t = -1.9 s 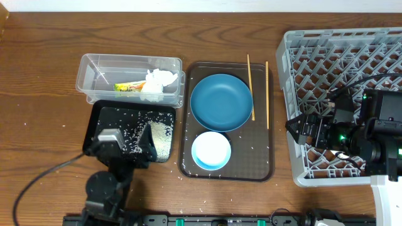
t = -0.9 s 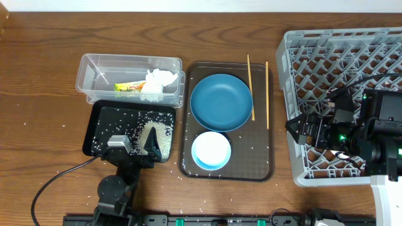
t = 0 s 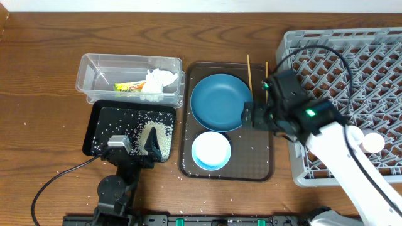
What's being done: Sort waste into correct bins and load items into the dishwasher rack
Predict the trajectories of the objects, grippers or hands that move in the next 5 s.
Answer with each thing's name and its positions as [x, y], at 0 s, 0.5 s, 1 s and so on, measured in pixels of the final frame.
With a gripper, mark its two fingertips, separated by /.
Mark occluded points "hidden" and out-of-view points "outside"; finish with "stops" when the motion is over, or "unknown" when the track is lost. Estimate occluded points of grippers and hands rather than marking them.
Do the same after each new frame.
dark blue plate: [222, 102] [222, 102] [229, 100] [332, 59] [389, 51] [393, 64] [386, 69] [380, 70] [376, 70] stops
robot's right gripper: [243, 115]/[273, 119] [240, 112]/[256, 118] [260, 105]/[260, 105] [371, 78]/[371, 78] outside outside outside [353, 55]/[382, 42] [272, 81]/[301, 69] [232, 133]/[248, 130] [224, 150]/[238, 146]

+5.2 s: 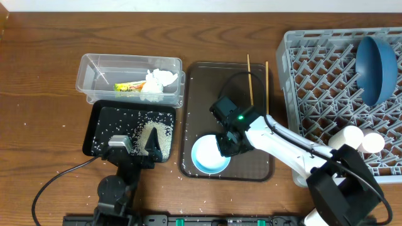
small light blue bowl: [211, 154] [238, 137] [325, 63] [358, 68] [343, 69] [327, 80] stops
wooden chopstick: [251, 87] [251, 87] [251, 87] [251, 87] [251, 87] [251, 87] [250, 87] [250, 89] [246, 88] [195, 68] [157, 40]
robot's right gripper: [227, 150]/[230, 150] [259, 129]/[259, 129] [344, 71]/[344, 71] [366, 69]/[366, 69] [351, 68]/[353, 68] [309, 69]/[333, 59] [253, 90]/[272, 87] [248, 99]/[255, 100] [246, 101]/[246, 101] [208, 90]/[208, 90] [176, 60]/[176, 60]

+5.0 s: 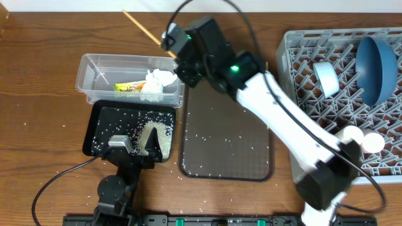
wooden chopstick: [157, 40] [143, 53] [154, 62] [259, 59] [289, 73] [298, 79] [305, 82] hidden hidden hidden hidden
wooden chopstick: [268, 95] [268, 95] [268, 95] [268, 95] [268, 95] [268, 95] [268, 95] [268, 95] [266, 95] [264, 96] [252, 83]
robot's right gripper: [176, 60]/[176, 60] [165, 67]/[165, 67] [172, 82]/[172, 82] [277, 72]/[277, 72] [290, 94]/[290, 94] [303, 90]/[303, 90] [287, 96]/[300, 94] [246, 96]/[265, 94] [257, 97]/[270, 97] [263, 105]/[268, 105] [248, 101]/[248, 101]

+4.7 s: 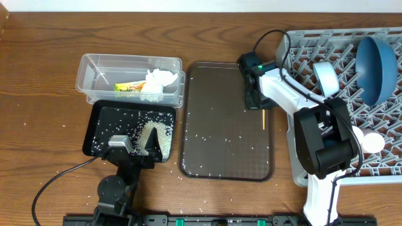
wooden chopstick: [263, 96] [247, 76] [287, 66] [295, 95] [298, 100] stops
robot's right gripper: [262, 105]/[262, 105] [247, 87]/[247, 87] [298, 78]/[298, 78] [291, 95]/[308, 94] [284, 101]/[322, 92] [298, 144]/[337, 134] [307, 132]/[352, 120] [291, 139]/[329, 130] [280, 139]/[314, 131] [277, 134]/[310, 126] [277, 134]/[310, 126]

